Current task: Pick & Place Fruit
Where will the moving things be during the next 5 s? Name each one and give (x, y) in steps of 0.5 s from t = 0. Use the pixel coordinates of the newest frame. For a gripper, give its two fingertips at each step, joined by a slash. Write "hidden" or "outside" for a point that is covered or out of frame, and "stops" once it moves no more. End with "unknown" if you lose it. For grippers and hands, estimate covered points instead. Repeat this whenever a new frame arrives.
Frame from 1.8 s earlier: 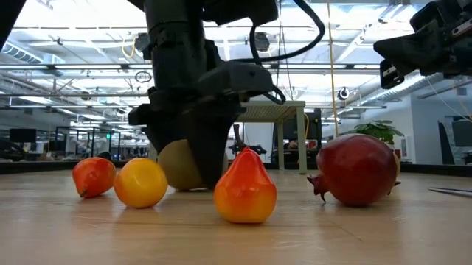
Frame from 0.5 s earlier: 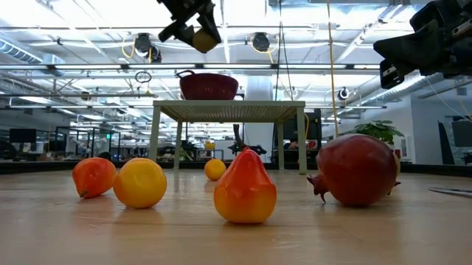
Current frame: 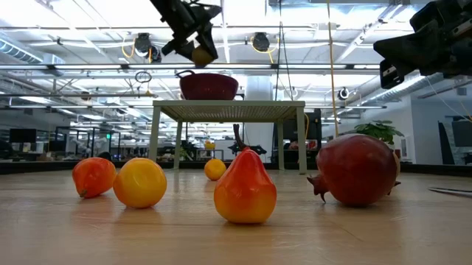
round brown pear: (203, 57) (202, 72) (203, 74) hidden hidden hidden hidden hidden hidden hidden hidden
robot's left gripper: (206, 65)/(216, 59) (207, 81)/(216, 79) (203, 82)/(212, 81) (201, 83)/(210, 83) (203, 82)/(211, 82) (206, 79)/(214, 80) (206, 77)/(217, 79) (209, 50)/(220, 49) (208, 31)/(221, 18) (225, 39)/(231, 32) (230, 32)/(230, 32)
robot's right gripper: (378, 78)/(378, 78) (377, 77)/(377, 77) (378, 77)/(378, 77) (378, 77)/(378, 77) (378, 77)/(378, 77) (378, 77)/(378, 77) (378, 77)/(378, 77) (378, 77)/(378, 77) (378, 75)/(378, 75) (378, 73)/(378, 73) (381, 49)/(381, 49)

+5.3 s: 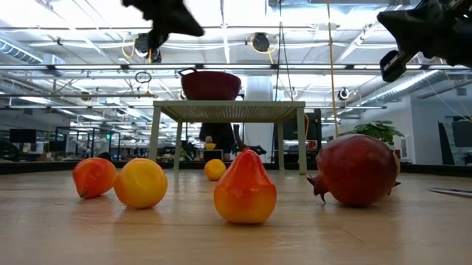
robot's left gripper: (204, 34)/(204, 33) (152, 43)/(152, 43) (126, 56)/(125, 55) (119, 49)/(119, 49) stops
robot's right gripper: (380, 48)/(380, 48) (355, 43)/(355, 43) (324, 40)/(324, 40) (324, 65)/(324, 65) (347, 97)/(347, 97) (354, 116)/(354, 116) (347, 113)/(351, 121) (335, 113)/(344, 127) (320, 114)/(331, 130) (338, 138)/(344, 151) (356, 158)/(354, 168)

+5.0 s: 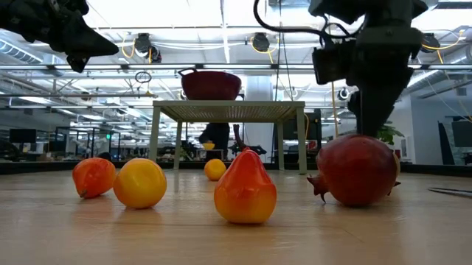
round brown pear: (377, 166) (377, 166) (380, 166) (384, 166) (366, 152) (289, 80) (236, 30) (228, 19) (225, 23) (214, 39) (204, 55)
robot's right gripper: (356, 158)/(354, 168) (357, 164)/(353, 171) (354, 181)/(352, 187) (363, 192)/(358, 195) (357, 191)/(356, 193) (272, 97)/(277, 109) (220, 35)/(228, 49) (224, 20)/(231, 31) (211, 29)/(218, 36) (196, 51)/(203, 54) (200, 64)/(206, 64)

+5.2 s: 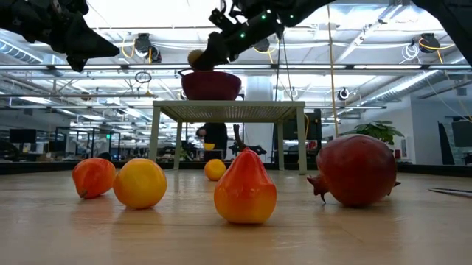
round brown pear: (200, 62) (199, 67) (195, 72) (192, 76) stops
robot's right gripper: (199, 70)/(204, 70) (197, 75)/(203, 73) (197, 75)/(204, 74) (201, 58)/(210, 57) (221, 35)/(227, 38) (228, 6)/(228, 6) outside (347, 40)/(347, 41) (368, 78)/(347, 86) (388, 103)/(327, 122) (374, 155)/(314, 161)

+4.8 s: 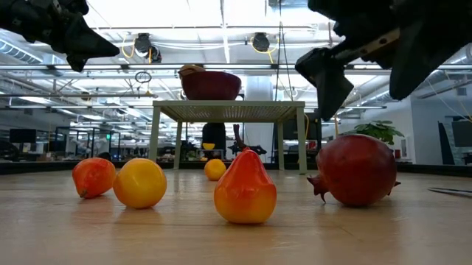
dark red pomegranate: (364, 170) (364, 170) hidden (339, 169) (293, 104) hidden hidden hidden hidden (222, 50) (223, 65)
large red pomegranate: (355, 170) (355, 170) (359, 171) (366, 171) (369, 171) stops
robot's right gripper: (378, 127)/(316, 140) (372, 196)/(313, 191) (364, 206)/(314, 198) (343, 203)/(316, 199) (301, 152)/(286, 148) (240, 30)/(245, 35) outside outside/(237, 3) (235, 11)/(241, 17) (217, 56)/(223, 57) (220, 77)/(226, 76)

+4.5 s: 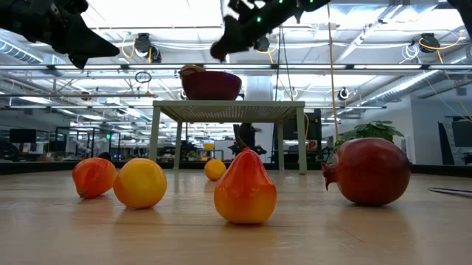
dark red pomegranate: (222, 50) (223, 65) (224, 73) (223, 73) hidden hidden hidden hidden hidden hidden hidden
robot's right gripper: (217, 56)/(223, 57) (220, 77)/(226, 76) (220, 79)/(225, 78) (219, 80)/(225, 78) (220, 63)/(226, 63) (218, 25)/(222, 28) outside/(222, 0) outside outside outside/(319, 48) (354, 112)/(317, 134)

